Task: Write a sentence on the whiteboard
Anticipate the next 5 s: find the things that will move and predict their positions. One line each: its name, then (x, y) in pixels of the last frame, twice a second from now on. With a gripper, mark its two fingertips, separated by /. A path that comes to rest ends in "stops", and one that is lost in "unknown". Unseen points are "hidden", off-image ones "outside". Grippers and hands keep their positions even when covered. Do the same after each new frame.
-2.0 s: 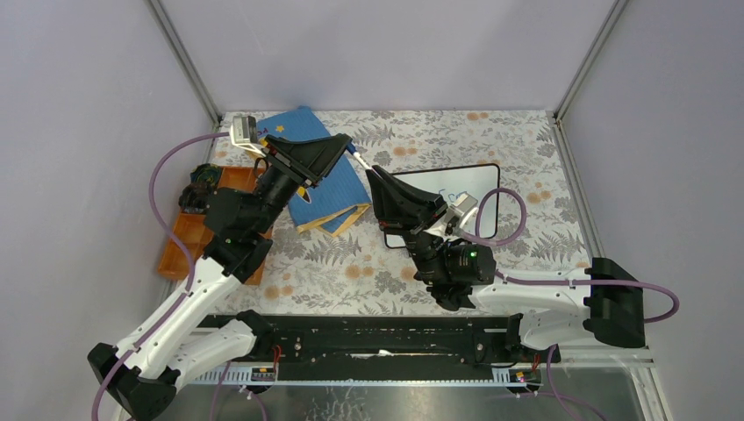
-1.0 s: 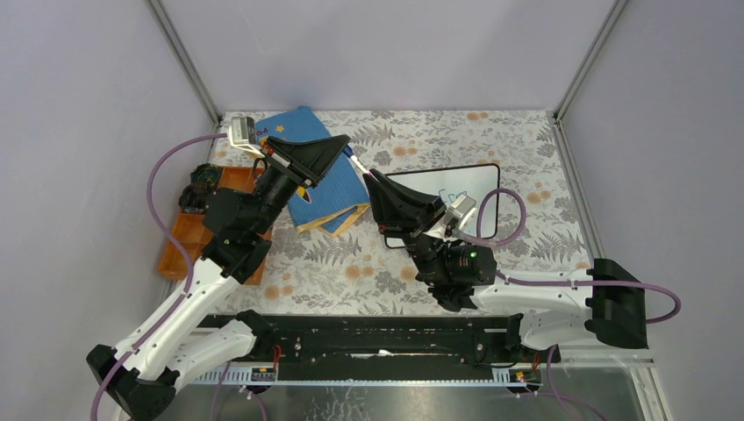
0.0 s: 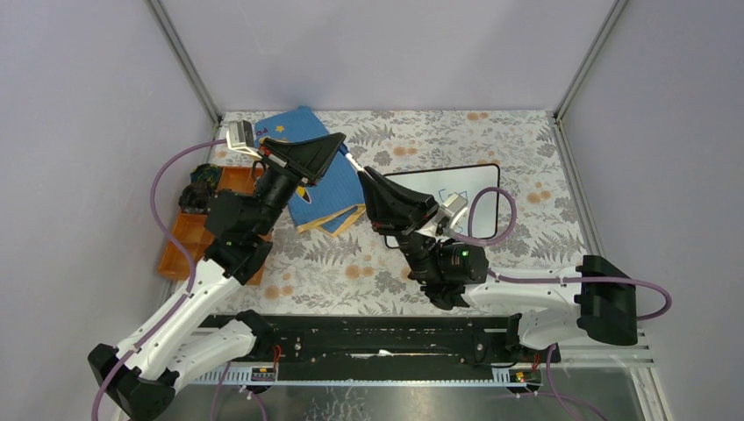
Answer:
white marker with blue cap: (355, 164) (355, 165) (355, 166) (356, 166) (356, 166) (356, 166) (353, 170) (355, 194) (356, 219) (354, 233) (353, 235)
robot's left gripper: (347, 137)/(346, 136) (349, 135)/(348, 135) (343, 138)/(343, 138) (353, 155)/(354, 153) (354, 157)/(355, 155) (358, 156)/(358, 156) (353, 157)/(353, 157) (347, 163)/(347, 163) (358, 205)/(358, 205) (362, 230)/(362, 230) (361, 228)/(361, 228)
robot's right gripper: (362, 169)/(365, 166) (362, 166)/(365, 164) (359, 168)/(362, 165) (363, 170)/(366, 167) (365, 171)/(368, 168) (363, 172)/(366, 170) (356, 187)/(379, 167) (392, 207)/(417, 182) (391, 237)/(416, 212) (358, 246)/(371, 227) (345, 245)/(352, 234)

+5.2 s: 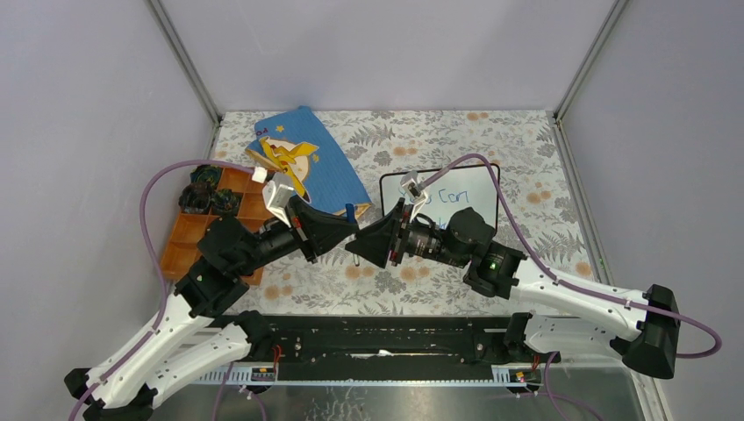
white marker with blue cap: (353, 235) (353, 236) (364, 239) (383, 252) (374, 264) stops
robot's left gripper: (361, 227)/(361, 227) (361, 228)/(361, 228) (349, 214)/(366, 234) (301, 200)/(329, 208) (308, 213)/(338, 221) stops
robot's right gripper: (346, 244)/(351, 235) (348, 244)/(350, 241) (361, 247)/(362, 244) (387, 264)/(389, 262) (374, 271)/(377, 270) (374, 272)/(376, 271) (377, 273)/(379, 272) (376, 272)/(379, 271) (375, 272)/(379, 271) stops

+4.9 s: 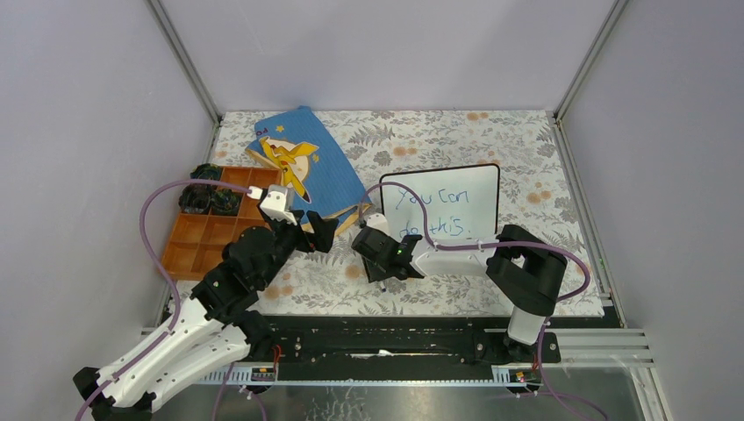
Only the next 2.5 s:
robot's left gripper: (309, 213)/(339, 221) (309, 214)/(339, 221) (308, 215)/(337, 218) (308, 221)/(338, 213) (298, 191)/(332, 191) (275, 127)/(312, 122)
robot's right gripper: (371, 273)/(381, 269) (369, 268)/(386, 261) (370, 249)/(394, 242) (376, 173)/(410, 174) (443, 95)/(487, 97) (443, 149)/(489, 145)

